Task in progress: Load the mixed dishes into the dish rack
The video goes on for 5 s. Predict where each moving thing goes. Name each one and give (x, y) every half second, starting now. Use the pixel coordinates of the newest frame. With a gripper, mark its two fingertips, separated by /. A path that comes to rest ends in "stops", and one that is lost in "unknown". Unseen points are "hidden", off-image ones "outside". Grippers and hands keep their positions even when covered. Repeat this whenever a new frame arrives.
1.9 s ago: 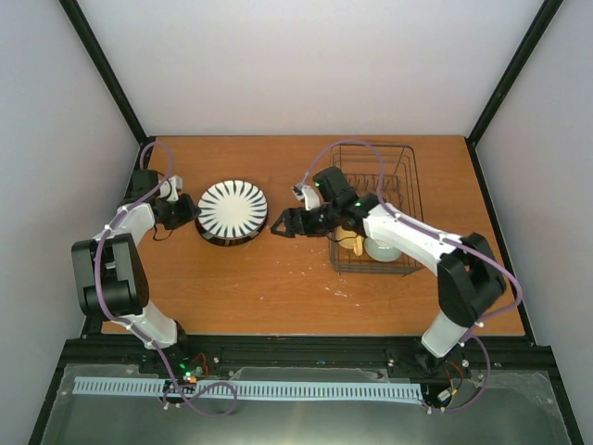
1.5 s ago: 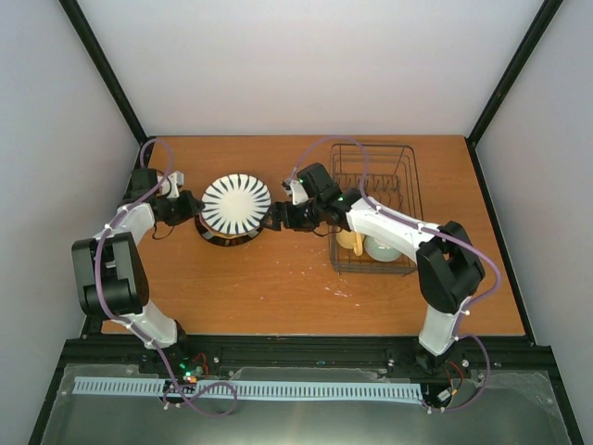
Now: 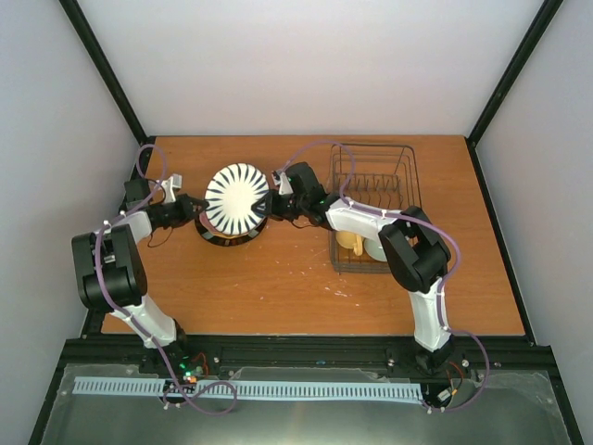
white plate with dark stripes: (236, 199) (277, 178) (317, 157) (343, 148) (350, 154) (345, 164) (344, 164) (352, 173) (352, 179) stops
robot's left gripper: (208, 204)/(208, 204) (185, 188)/(201, 181) (134, 174)/(167, 163) (134, 193)/(168, 181) (134, 196)/(168, 184) (134, 197)/(168, 186) (133, 197)/(167, 185) (134, 198)/(168, 187) (134, 198)/(168, 187) (134, 199)/(168, 187) (155, 209)/(183, 196)
robot's right gripper: (251, 209)/(253, 210) (260, 202)/(263, 202) (360, 146)/(364, 147) (355, 168)/(359, 169) (359, 176)/(363, 176) (353, 183)/(357, 183) (352, 182)/(356, 182) (358, 192)/(362, 192) (354, 196)/(357, 196) (348, 194)/(368, 196) (360, 167)/(387, 173)

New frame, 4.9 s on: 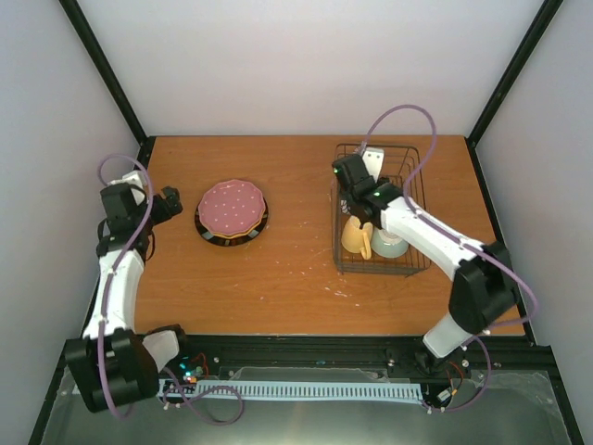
pink dotted plate: (232, 208) (232, 208) (232, 208) (232, 208) (233, 207) (234, 207) (234, 204) (234, 201) (235, 197) (236, 197) (240, 187)
robot's left gripper: (146, 205)/(176, 191) (182, 218)/(194, 210) (192, 221)/(201, 214) (197, 216)/(203, 211) (204, 214)/(204, 214) (204, 213)/(204, 213) (204, 208)/(204, 208) (204, 203)/(204, 203) (203, 200)/(203, 200) (205, 201)/(205, 201) (198, 199)/(209, 194)
robot's right gripper: (353, 178)/(379, 182) (378, 153)/(406, 162) (375, 168)/(403, 174) (374, 168)/(401, 174) (374, 168)/(401, 174) (360, 168)/(387, 171) (290, 190)/(308, 187) (261, 207)/(279, 207) (251, 209)/(270, 210) (247, 210)/(253, 211) (252, 210)/(256, 211)

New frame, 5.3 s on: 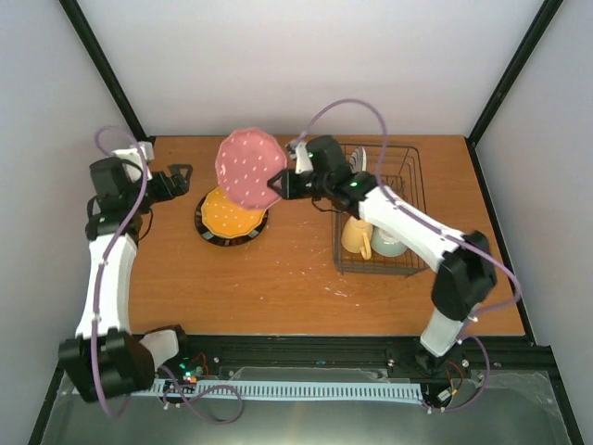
pink dotted plate: (251, 169) (352, 161) (413, 164) (394, 177) (386, 175) (378, 173) (372, 173) (371, 179) stops
robot's left gripper: (163, 175)/(192, 168) (148, 184)/(181, 175) (146, 186)/(179, 176) (147, 188)/(180, 179) (147, 187)/(180, 178) (145, 187)/(178, 178) (143, 187)/(177, 179) (142, 188)/(176, 179) (148, 193)/(180, 182) (171, 205)/(193, 194) (190, 220)/(201, 213)
robot's right gripper: (268, 184)/(273, 183) (422, 154)/(430, 157) (417, 191)/(424, 194) (396, 194)/(403, 197) (391, 193)/(397, 195) (378, 190)/(384, 191) (374, 190)/(381, 191) (372, 199)/(381, 200) (369, 192)/(391, 196) (386, 162)/(412, 170) (403, 153)/(430, 163)

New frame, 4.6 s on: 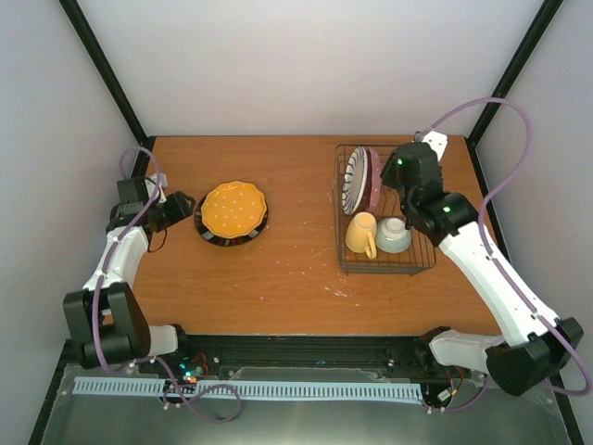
orange dotted plate: (233, 210) (233, 210) (234, 209) (236, 208) (236, 208) (236, 208) (236, 208) (242, 212) (244, 209) (246, 200) (246, 195)
robot's left gripper: (179, 209)/(194, 201) (192, 223)/(203, 215) (198, 227)/(207, 220) (194, 217)/(203, 211) (197, 214)/(205, 209) (202, 219)/(210, 214) (207, 221)/(215, 216) (215, 218)/(216, 218) (213, 215)/(214, 214) (214, 206)/(215, 206) (212, 195)/(212, 195)
robot's right gripper: (395, 155)/(421, 164) (402, 154)/(429, 163) (401, 154)/(428, 163) (401, 155)/(428, 163) (400, 155)/(427, 163) (400, 154)/(428, 163) (400, 154)/(428, 163) (400, 154)/(427, 162) (379, 155)/(406, 161) (307, 180)/(328, 180) (283, 199)/(298, 203)

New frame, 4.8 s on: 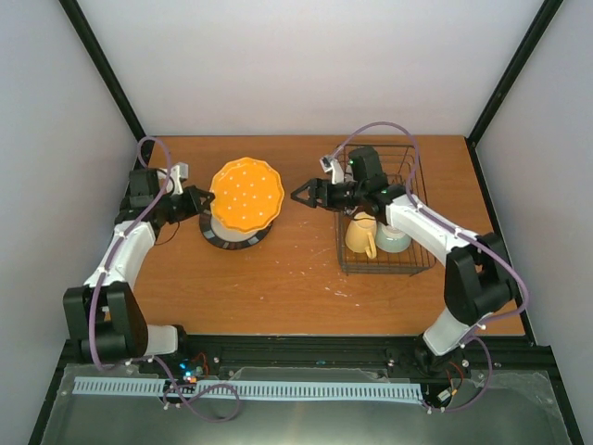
orange dotted plate: (246, 195) (244, 194) (242, 193) (267, 177) (319, 158) (356, 168) (393, 178) (401, 181) (395, 182) stops
robot's left gripper: (212, 197)/(213, 196) (212, 197)/(213, 197) (208, 195)/(209, 195) (192, 190)/(216, 181) (158, 193)/(189, 180) (162, 201)/(192, 188) (163, 202)/(193, 189) (162, 201)/(193, 188) (163, 202)/(194, 190) (165, 203)/(196, 190) (174, 209)/(202, 196)
robot's right gripper: (291, 197)/(308, 200) (271, 196)/(283, 200) (251, 207)/(256, 208) (260, 207)/(264, 208) (397, 147)/(405, 148) (421, 195)/(429, 197) (410, 195)/(416, 196) (406, 192)/(413, 194) (400, 194)/(406, 195) (393, 189)/(408, 192) (399, 168)/(423, 174)

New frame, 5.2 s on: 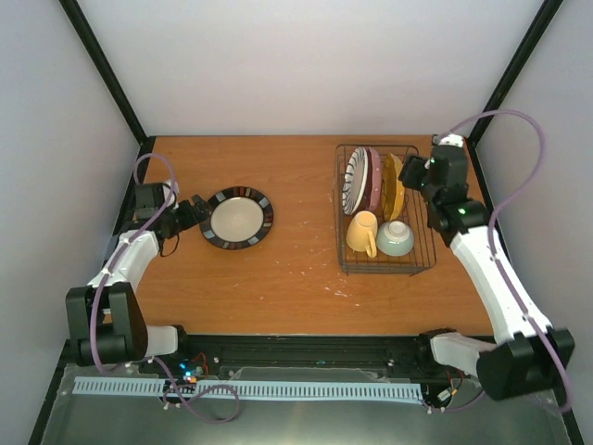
cream plate with dark patterned rim: (236, 218) (236, 218) (236, 218) (236, 218) (237, 219) (235, 186) (249, 190) (255, 190) (287, 180) (318, 170) (367, 160)
robot's left gripper: (183, 219)/(209, 205) (174, 228)/(197, 211) (194, 241)/(206, 228) (208, 233)/(213, 225) (214, 229)/(215, 228) (205, 199)/(206, 198) (214, 198)/(214, 198) (220, 197)/(220, 197) (217, 192)/(217, 192) (212, 191)/(219, 186) (178, 182)/(200, 174)
robot's right gripper: (408, 157)/(435, 164) (417, 165)/(445, 173) (409, 170)/(436, 177) (405, 169)/(432, 177) (402, 169)/(428, 176) (357, 164)/(375, 165) (329, 178)/(339, 178) (299, 192)/(307, 190) (272, 189)/(274, 189) (276, 191)/(278, 191) (368, 167)/(373, 167)

